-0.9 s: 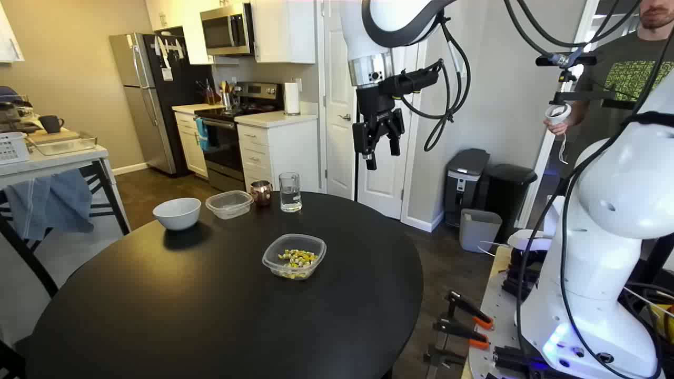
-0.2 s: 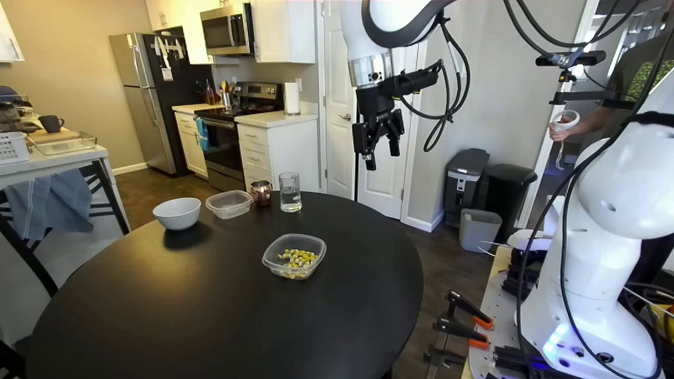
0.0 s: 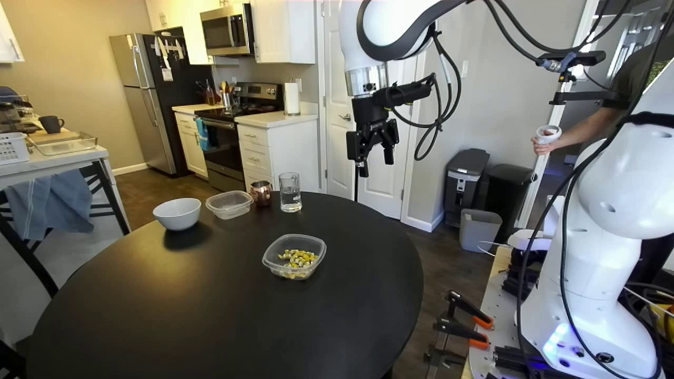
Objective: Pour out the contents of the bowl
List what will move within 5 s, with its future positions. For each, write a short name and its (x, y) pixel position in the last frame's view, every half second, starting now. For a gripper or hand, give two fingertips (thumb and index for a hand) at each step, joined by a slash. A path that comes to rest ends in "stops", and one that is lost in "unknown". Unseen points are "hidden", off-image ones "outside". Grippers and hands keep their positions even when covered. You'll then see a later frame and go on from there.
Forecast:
clear plastic container: (294, 256) (294, 256) (294, 256) (294, 256) (294, 256) (291, 253) (294, 252) (301, 252) (308, 253) (291, 240) (270, 230)
yellow wrapped candies: (297, 262) (297, 262) (297, 262) (297, 262) (297, 262) (294, 260) (297, 259) (303, 258) (309, 258) (292, 246) (272, 238)
white VR controller: (547, 138) (536, 160) (526, 181) (537, 189) (542, 195) (542, 195) (541, 189) (540, 182) (539, 175) (532, 161) (525, 154)
human hand: (546, 135)/(534, 142) (535, 156)/(523, 165) (523, 179)/(511, 184) (534, 185)/(520, 192) (540, 192)/(526, 199) (541, 192)/(527, 198) (540, 186)/(526, 192) (539, 178)/(525, 185) (537, 170)/(524, 178) (531, 160)/(519, 165) (525, 155)/(515, 158)
gripper: (389, 165)/(365, 176) (350, 202)/(325, 211) (318, 223)/(295, 234) (314, 243)/(295, 258) (304, 248)/(285, 266) (304, 263)/(290, 277) (304, 259)/(286, 278) (296, 259)/(283, 271) (292, 264)/(289, 267) (280, 240)/(278, 240) (259, 215)/(257, 215)

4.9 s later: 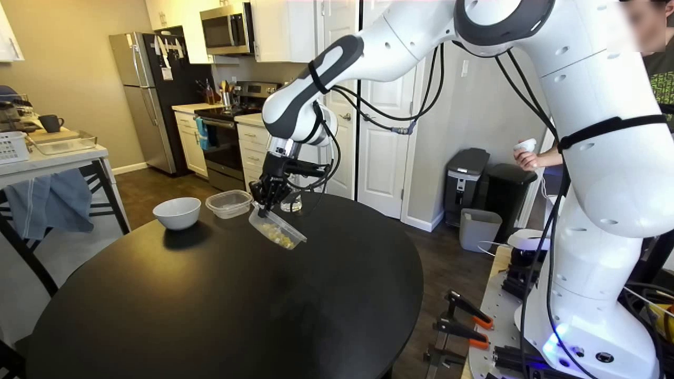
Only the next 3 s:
clear plastic container: (277, 228) (252, 232) (267, 244) (284, 257) (291, 259) (291, 253) (298, 251)
yellow wrapped candies: (278, 236) (255, 246) (274, 268) (297, 292) stops
white VR controller: (526, 151) (523, 164) (521, 168) (519, 171) (525, 159) (532, 159) (541, 174)
human hand: (526, 152)/(515, 155) (525, 164)/(516, 169) (524, 169)/(515, 173) (523, 172)/(514, 177) (526, 161)/(516, 167) (531, 160)/(520, 166) (538, 168)/(524, 176)
gripper: (264, 217)/(262, 217) (245, 216)/(243, 215) (257, 231)/(256, 230) (292, 234)/(292, 232) (297, 239)/(297, 237) (287, 233)/(286, 232) (294, 241)/(292, 241)

